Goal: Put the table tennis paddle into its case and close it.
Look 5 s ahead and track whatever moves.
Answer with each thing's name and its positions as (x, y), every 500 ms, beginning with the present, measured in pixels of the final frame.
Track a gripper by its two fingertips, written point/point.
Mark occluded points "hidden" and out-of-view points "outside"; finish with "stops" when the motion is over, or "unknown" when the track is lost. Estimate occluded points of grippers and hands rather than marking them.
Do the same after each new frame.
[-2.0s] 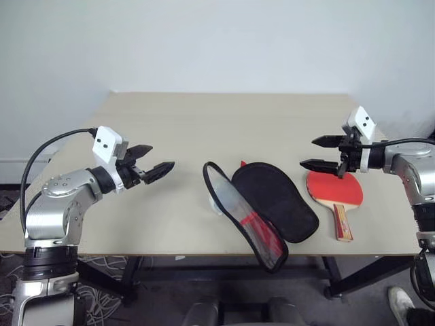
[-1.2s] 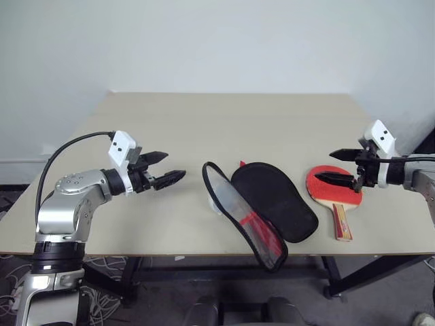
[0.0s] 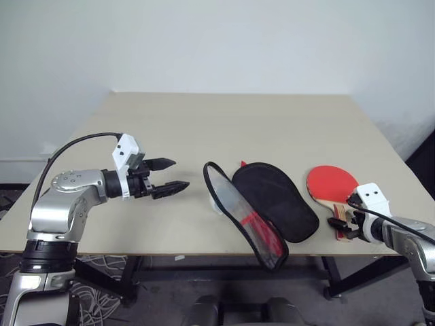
red table tennis paddle: (336, 194) (328, 190) (274, 163) (266, 189) (270, 192) (271, 191) (271, 191) (271, 191) (268, 190) (264, 190) (260, 191)
red and black paddle case: (260, 209) (260, 209) (258, 209) (257, 211) (260, 209) (258, 209) (258, 210) (257, 211) (253, 210) (249, 210) (248, 210)
blue plush zipper charm: (224, 197) (224, 197) (224, 197) (224, 197) (224, 197) (224, 197) (224, 197) (224, 197) (220, 198) (216, 198) (214, 199)
right gripper: (348, 211)/(328, 220) (342, 209)/(334, 212) (298, 187)/(287, 191) (290, 208)/(280, 213) (292, 209)/(283, 214) (303, 194)/(290, 202) (315, 176)/(296, 188) (326, 158)/(303, 173) (312, 159)/(296, 173) (299, 160)/(292, 170) (286, 161)/(279, 173)

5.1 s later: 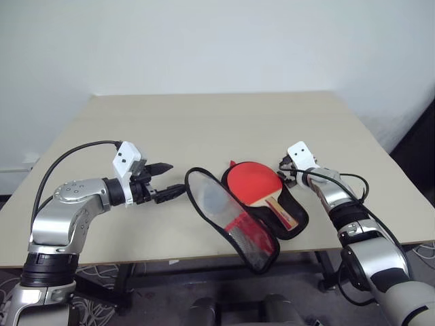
red table tennis paddle: (260, 191) (260, 191) (261, 191) (264, 191) (268, 192) (272, 193) (271, 192) (272, 192) stops
red and black paddle case: (247, 211) (248, 211) (249, 211) (254, 209) (269, 204) (278, 202) stops
blue plush zipper charm: (214, 199) (215, 199) (215, 198) (218, 198) (221, 196) (224, 195) stops
left gripper: (173, 166)/(189, 186) (175, 167)/(191, 187) (178, 168)/(193, 188) (192, 166)/(207, 186) (234, 148)/(249, 169) (268, 153)/(283, 168) (281, 212)/(278, 218) (287, 231)/(279, 233) (291, 226)/(281, 230) (292, 218)/(280, 225) (292, 213)/(279, 222)
right gripper: (283, 162)/(277, 173) (294, 158)/(287, 176) (306, 154)/(301, 179) (319, 153)/(313, 179) (326, 149)/(318, 174) (329, 148)/(319, 172) (320, 158)/(310, 182) (318, 160)/(307, 183) (316, 163)/(305, 186) (313, 163)/(301, 186) (310, 163)/(298, 186)

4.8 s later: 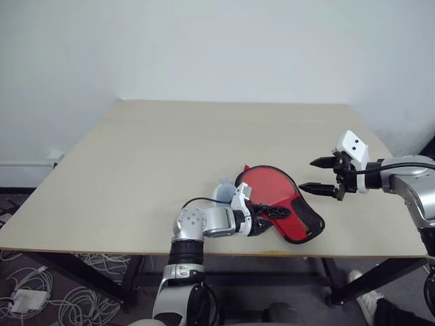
red table tennis paddle: (273, 195) (274, 196) (274, 197) (272, 200) (262, 215) (257, 223) (256, 223) (256, 222) (254, 221) stops
red and black paddle case: (279, 203) (279, 204) (280, 206) (279, 211) (264, 230) (258, 240) (257, 241) (256, 240) (255, 239) stops
blue plush zipper charm: (226, 196) (227, 196) (226, 196) (224, 195) (213, 195) (208, 195) (206, 195) (205, 195) (204, 196) stops
left gripper: (291, 213)/(279, 222) (293, 213)/(280, 222) (280, 223)/(275, 226) (272, 230)/(268, 232) (247, 247)/(243, 247) (238, 258)/(235, 256) (234, 251)/(227, 249) (252, 210)/(258, 225) (265, 221)/(266, 232) (270, 238)/(264, 242) (266, 231)/(261, 234)
right gripper: (309, 164)/(298, 187) (310, 163)/(298, 186) (308, 163)/(295, 186) (305, 165)/(293, 188) (300, 166)/(289, 189) (297, 167)/(285, 190) (294, 165)/(283, 188) (285, 150)/(275, 173) (243, 157)/(239, 179) (210, 170)/(211, 191) (204, 175)/(202, 198)

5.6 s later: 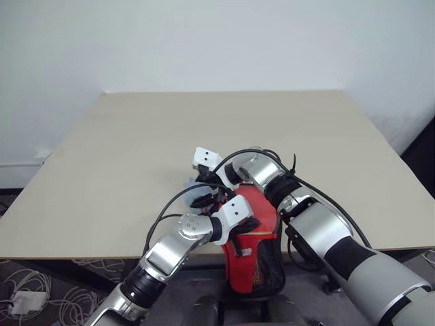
red table tennis paddle: (250, 219) (247, 217) (244, 215) (243, 215) (243, 215) (245, 214) stops
red and black paddle case: (251, 237) (247, 234) (243, 231) (241, 230) (242, 230) (243, 229) (243, 230) (243, 230) (245, 230) stops
blue plush zipper charm: (200, 196) (200, 186) (202, 175) (205, 170) (213, 167) hidden hidden hidden (271, 167) (274, 168) (279, 170)
left gripper: (260, 222)/(256, 225) (261, 221)/(257, 224) (261, 219)/(257, 222) (259, 214)/(256, 217) (256, 207)/(253, 211) stops
right gripper: (196, 180)/(190, 206) (195, 176)/(194, 195) (195, 172)/(199, 182) (196, 171)/(202, 178) (201, 171)/(206, 177) (211, 173)/(216, 177) (227, 170)/(231, 174) (241, 169)/(245, 173) (253, 170)/(258, 174) (263, 167)/(266, 173) (268, 156)/(268, 167)

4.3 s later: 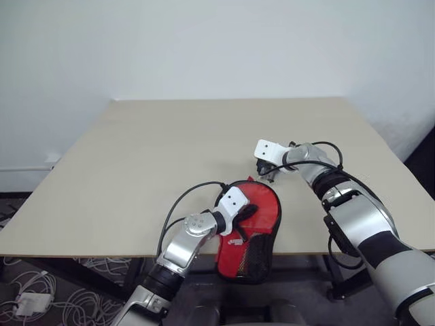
blue plush zipper charm: (273, 168) (277, 169) (281, 171) (285, 172) (285, 173) (284, 177) (285, 181) (285, 181) (287, 181) (296, 184) (310, 192)
left gripper: (258, 207)/(256, 211) (258, 207)/(255, 211) (258, 207)/(255, 211) (258, 207)/(255, 210) (258, 206)/(255, 210) (257, 204)/(254, 207) (249, 198)/(246, 201) (238, 193)/(236, 196) (240, 195)/(238, 198) (243, 197)/(240, 199) (246, 197)/(243, 200)
right gripper: (261, 171)/(265, 175) (266, 160)/(268, 170) (272, 149)/(270, 164) (276, 142)/(273, 160) (276, 152)/(276, 167) (278, 162)/(278, 176) (279, 169)/(278, 184) (279, 172)/(279, 183) (283, 174)/(283, 180) (293, 179)/(292, 184) (308, 188)/(305, 193)

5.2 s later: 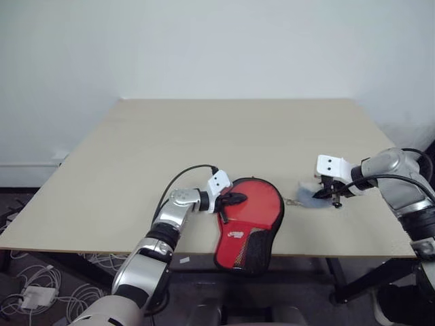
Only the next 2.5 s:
blue plush zipper charm: (315, 196) (316, 222) (314, 246) (309, 263) (304, 294) (306, 295)
right gripper: (315, 192)/(312, 197) (316, 220)/(313, 226) (314, 245)/(311, 252) (310, 262)/(307, 270) (308, 293)/(303, 302) (307, 284)/(307, 308)

